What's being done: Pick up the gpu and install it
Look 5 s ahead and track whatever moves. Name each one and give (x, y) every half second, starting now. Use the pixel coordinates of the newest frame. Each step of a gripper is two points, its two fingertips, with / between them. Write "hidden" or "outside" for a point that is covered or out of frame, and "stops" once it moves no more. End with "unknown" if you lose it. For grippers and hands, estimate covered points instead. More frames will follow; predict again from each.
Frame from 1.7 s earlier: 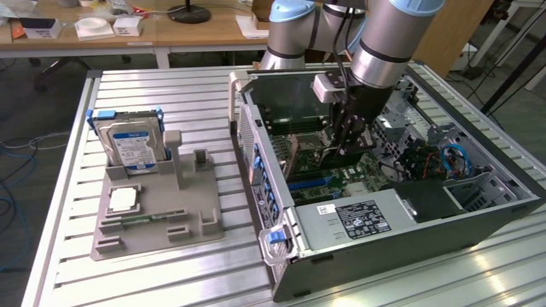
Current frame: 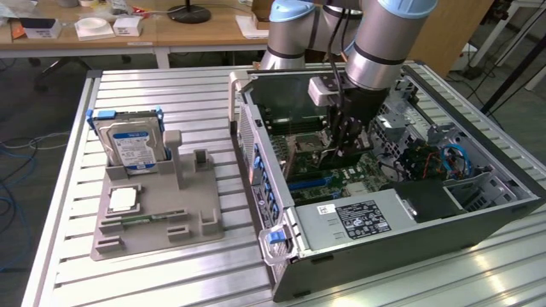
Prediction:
black graphics card: (328, 162) (325, 165) (323, 168) (319, 169) (315, 168) (313, 170) stops
gripper: (333, 154)/(336, 160) (333, 157)/(337, 163) (332, 162)/(336, 168) (324, 165)/(327, 171) (320, 163)/(323, 170) (317, 164)/(321, 170) (317, 166)/(320, 173) stops

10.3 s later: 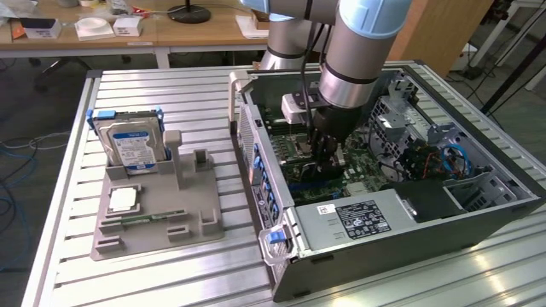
gripper: (314, 169)/(316, 175) (313, 171)/(316, 177) (312, 172)/(315, 178) (313, 172)/(315, 178) (312, 171)/(315, 178) (312, 167)/(317, 180) (312, 165)/(318, 180) (314, 159)/(320, 173) (318, 156)/(321, 161) stops

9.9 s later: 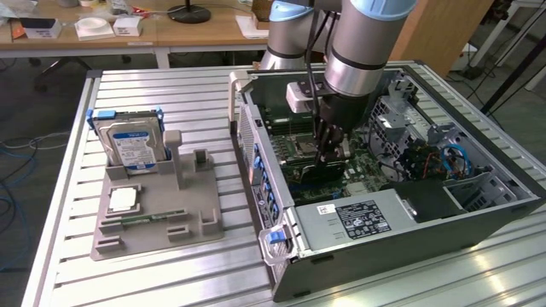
gripper: (320, 166)/(320, 166) (319, 166)/(319, 166) (318, 167)/(318, 167) (318, 168)/(318, 168) (318, 167)/(318, 168) (320, 163)/(320, 163) (317, 161)/(317, 161) (306, 162)/(306, 162) (295, 163)/(295, 164) (289, 163)/(289, 163) (284, 161)/(284, 162)

